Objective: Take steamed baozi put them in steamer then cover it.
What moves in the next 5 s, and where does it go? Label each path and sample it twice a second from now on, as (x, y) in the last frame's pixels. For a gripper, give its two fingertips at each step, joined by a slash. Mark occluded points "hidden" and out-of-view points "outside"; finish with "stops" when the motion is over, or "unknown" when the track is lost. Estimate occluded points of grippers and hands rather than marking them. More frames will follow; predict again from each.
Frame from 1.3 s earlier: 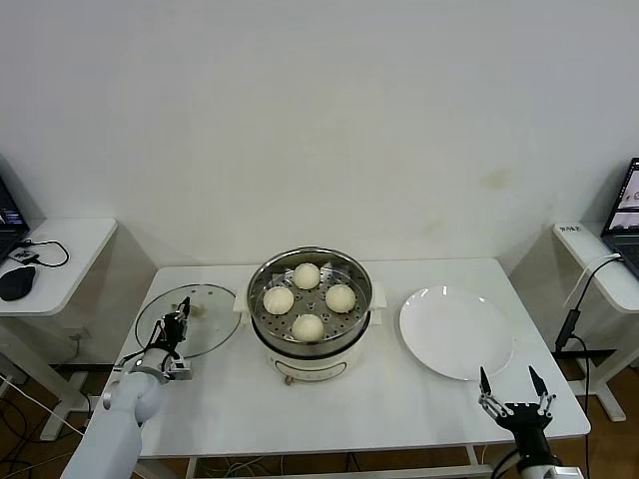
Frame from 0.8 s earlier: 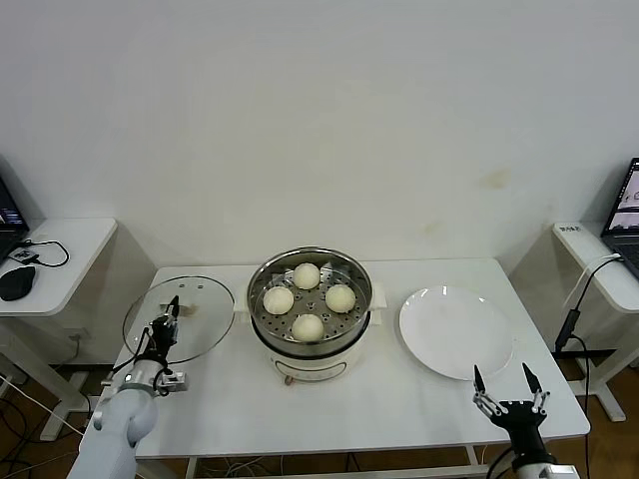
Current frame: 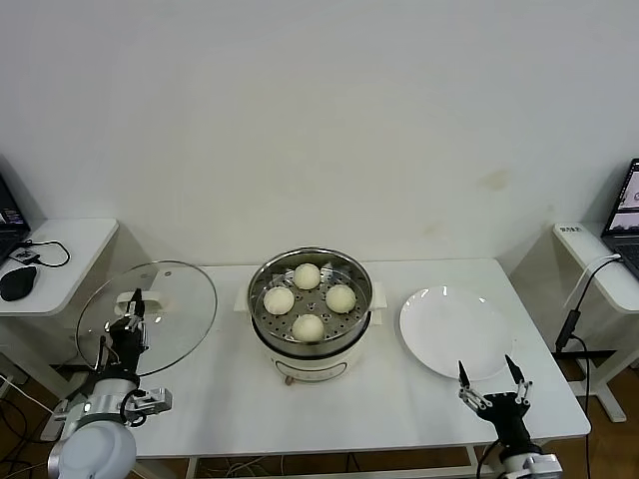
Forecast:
glass lid with white handle: (147, 318) (194, 303) (248, 290) (288, 284) (306, 288) (310, 293) stops
robot's left gripper: (139, 293)/(140, 295) (178, 274)/(179, 276) (244, 263)/(245, 265) (283, 255)/(284, 257) (308, 259)/(309, 261) (313, 263)/(313, 265) (314, 266)/(314, 269) (311, 261)/(313, 278) (277, 272)/(293, 301) (188, 329)/(233, 345) (154, 372)/(204, 375)
robot's right gripper: (506, 357)/(463, 361) (490, 355)/(447, 360) (479, 357)/(438, 363) (469, 358)/(428, 365) (464, 360)/(424, 367) (461, 361)/(421, 369) (456, 362)/(416, 371) (453, 365)/(414, 374) (458, 371)/(418, 381) (456, 382)/(417, 395) (456, 390)/(417, 404)

